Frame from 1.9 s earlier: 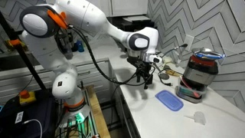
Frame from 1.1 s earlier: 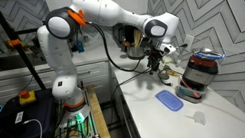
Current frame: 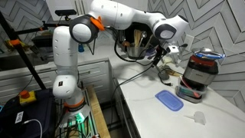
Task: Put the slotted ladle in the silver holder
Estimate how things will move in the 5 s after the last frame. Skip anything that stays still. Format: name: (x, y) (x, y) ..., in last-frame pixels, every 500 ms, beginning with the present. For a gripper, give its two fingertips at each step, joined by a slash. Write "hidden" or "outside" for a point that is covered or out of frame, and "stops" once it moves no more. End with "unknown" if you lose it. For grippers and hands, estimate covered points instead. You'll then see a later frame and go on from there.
slotted metal ladle: (160, 71) (160, 71) (160, 71) (160, 71) (160, 71) (161, 71) (162, 72) (163, 69) (164, 64) (169, 59) (173, 52)
gripper: (152, 67)/(154, 61) (155, 70)/(159, 64) (158, 71)/(163, 65) (159, 69)/(164, 64) (158, 70)/(164, 65) (157, 71)/(161, 69) (158, 71)/(162, 69) (160, 71)/(161, 70) (159, 65)/(161, 65) (166, 65)/(167, 64) (172, 56)/(173, 55)

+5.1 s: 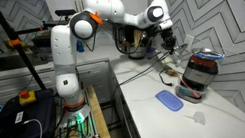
slotted metal ladle: (173, 51) (169, 33) (153, 22) (151, 23) (150, 19) (149, 12) (148, 8) (145, 13) (137, 20) (134, 23) (132, 25)
gripper: (172, 54)/(173, 53) (170, 37)/(171, 37) (151, 27)/(152, 26) (150, 28)/(150, 28) (150, 26)/(151, 26) (146, 8)/(146, 8) (151, 7)/(150, 6) (148, 12)/(146, 11) (139, 21)/(137, 21) (136, 22)/(134, 22) (131, 20)/(129, 20)

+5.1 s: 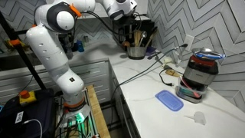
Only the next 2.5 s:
slotted metal ladle: (131, 25) (136, 28) (138, 32) (139, 36) (138, 40) (137, 41)
gripper: (132, 20)/(130, 20) (138, 23)/(136, 23) (138, 24)/(136, 24) (141, 28)/(139, 28) (141, 35)/(139, 35) (140, 41)/(139, 40)

